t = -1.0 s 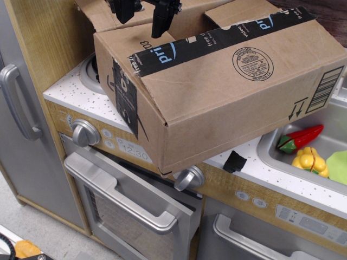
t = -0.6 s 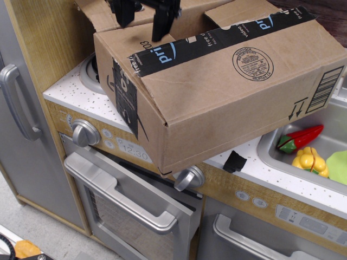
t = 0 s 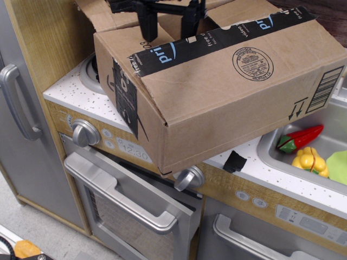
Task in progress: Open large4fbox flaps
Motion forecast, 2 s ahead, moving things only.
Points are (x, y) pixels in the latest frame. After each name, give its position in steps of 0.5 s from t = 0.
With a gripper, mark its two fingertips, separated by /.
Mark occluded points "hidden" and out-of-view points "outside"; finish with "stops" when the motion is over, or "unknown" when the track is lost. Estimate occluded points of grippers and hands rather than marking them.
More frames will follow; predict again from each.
large cardboard box flap with black tape: (237, 61) (242, 53) (251, 51) (266, 83) (269, 129)
black robot gripper: (150, 42)/(188, 41) (170, 31)/(215, 25) (201, 26)/(254, 21) (222, 65)/(281, 62) (229, 125)/(285, 129)

